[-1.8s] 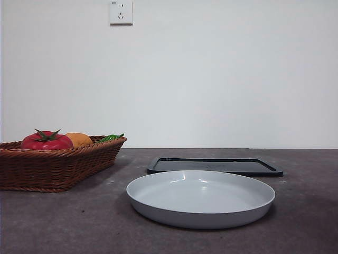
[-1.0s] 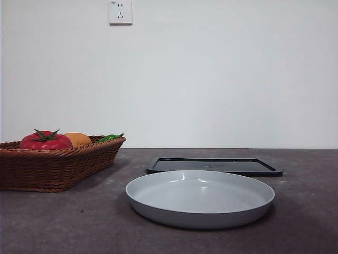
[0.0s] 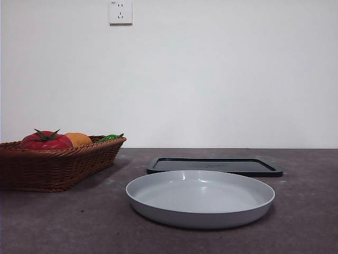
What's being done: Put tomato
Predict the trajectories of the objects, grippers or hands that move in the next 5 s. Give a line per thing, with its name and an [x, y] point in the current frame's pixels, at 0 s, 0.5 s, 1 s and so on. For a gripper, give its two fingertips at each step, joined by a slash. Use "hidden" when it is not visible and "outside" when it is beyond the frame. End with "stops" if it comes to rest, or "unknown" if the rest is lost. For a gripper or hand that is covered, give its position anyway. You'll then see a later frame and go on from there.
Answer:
red tomato: [47, 154] [47, 154] [47, 154] [47, 154] [47, 154] [47, 154] [47, 154] [60, 120] [103, 74] [184, 124] [195, 170]
left gripper: outside outside outside outside outside [27, 117]/[73, 108] [31, 147]/[75, 145] [40, 121]/[84, 117] [82, 77]/[126, 67] [161, 125]/[209, 116] [173, 167]/[221, 166]

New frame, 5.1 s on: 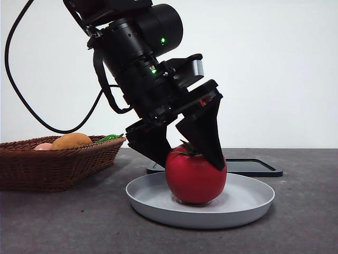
red tomato: [196, 174] [200, 174] [208, 172] [203, 175] [199, 177] [204, 173] [202, 175] [200, 177] [194, 154] [196, 122] [211, 134]
left gripper: [173, 171]/[221, 170] [175, 168]/[221, 160] [110, 58]/[150, 31] outside outside outside outside outside outside outside outside
right gripper: outside outside outside outside outside [284, 15]/[303, 47] [218, 95]/[251, 114] [174, 157]/[219, 162] [165, 155]/[215, 151] [173, 123]/[216, 120] [192, 134]/[227, 131]

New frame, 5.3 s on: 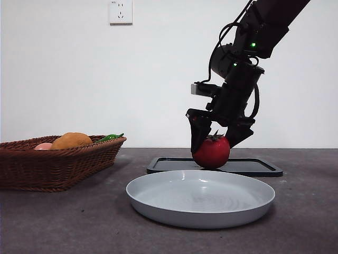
right gripper: [193, 153]/[226, 150] [188, 139]/[222, 139] [201, 57]/[237, 67] outside outside outside outside outside outside outside outside

